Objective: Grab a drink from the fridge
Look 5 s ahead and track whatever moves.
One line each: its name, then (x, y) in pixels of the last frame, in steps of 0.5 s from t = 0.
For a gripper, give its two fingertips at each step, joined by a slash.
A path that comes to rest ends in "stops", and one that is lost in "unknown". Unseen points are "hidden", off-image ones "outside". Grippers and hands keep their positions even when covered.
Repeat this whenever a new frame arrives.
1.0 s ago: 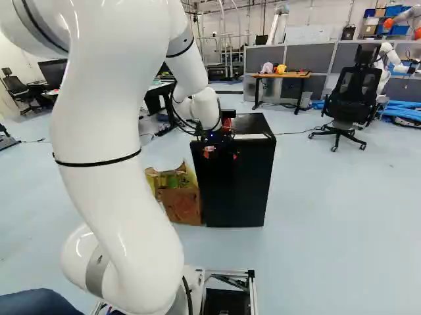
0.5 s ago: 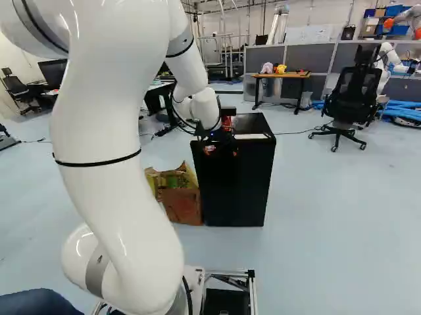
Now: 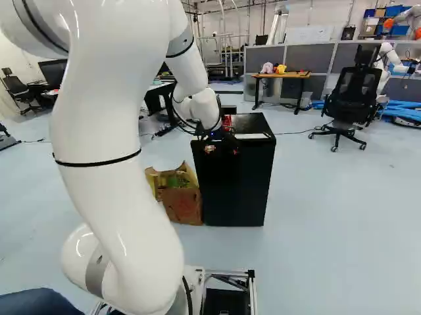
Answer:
black robot gripper: (209, 152)/(236, 152) (209, 154)/(235, 154) (212, 153)/(236, 153) (218, 140)/(239, 141) (220, 129)/(241, 130) (220, 120)/(241, 122) (218, 118)/(241, 119) (217, 118)/(240, 119) (218, 119)/(240, 120) stops

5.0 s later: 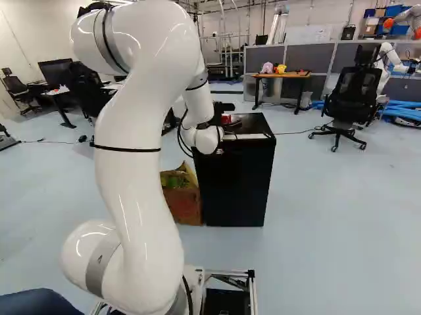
red drink can: (227, 124) (227, 124) (227, 124) (226, 121) (226, 116) (225, 116) (220, 117) (212, 122) (204, 131) (199, 140) (193, 150)
black robot gripper: (219, 121)/(241, 122) (220, 122)/(240, 122) (221, 122)/(237, 122) (222, 119)/(235, 119) (221, 114)/(234, 114) (220, 114)/(234, 114) (215, 116)/(228, 116) (206, 120)/(221, 120) (198, 129)/(214, 129) (192, 138)/(208, 138) (186, 148)/(202, 148)

